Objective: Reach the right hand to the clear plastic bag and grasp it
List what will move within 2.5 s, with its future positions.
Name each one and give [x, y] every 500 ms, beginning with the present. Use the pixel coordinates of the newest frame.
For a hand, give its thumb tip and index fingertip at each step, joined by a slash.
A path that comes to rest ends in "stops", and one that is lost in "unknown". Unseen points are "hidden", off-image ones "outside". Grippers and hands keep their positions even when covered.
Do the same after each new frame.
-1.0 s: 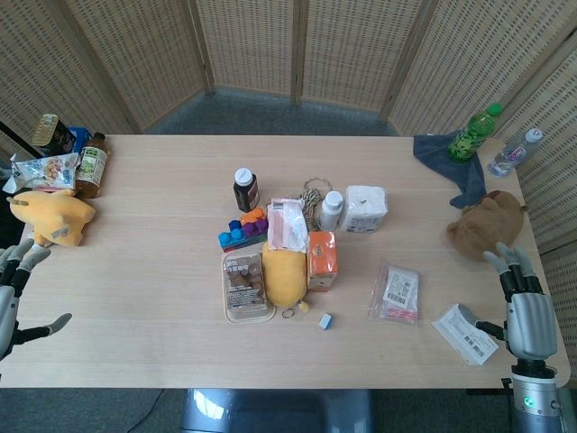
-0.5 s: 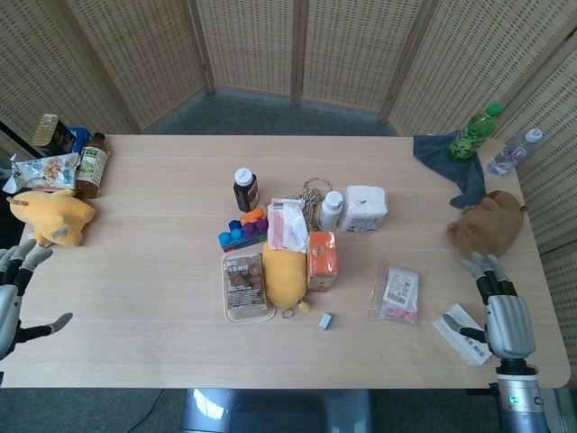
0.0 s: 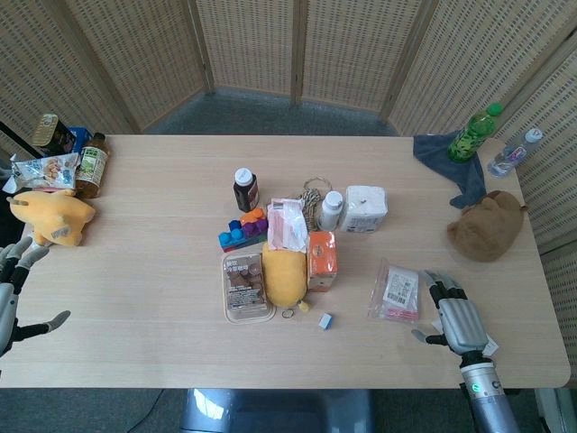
clear plastic bag with white label: [395, 294] [395, 294] [395, 294] [398, 294] [408, 308] [401, 291]
right robot hand: [413, 331]/[423, 272] [396, 324]/[396, 268] [396, 321]/[395, 265] [400, 318]/[403, 264] [414, 317]/[414, 290] [410, 307]/[416, 277]

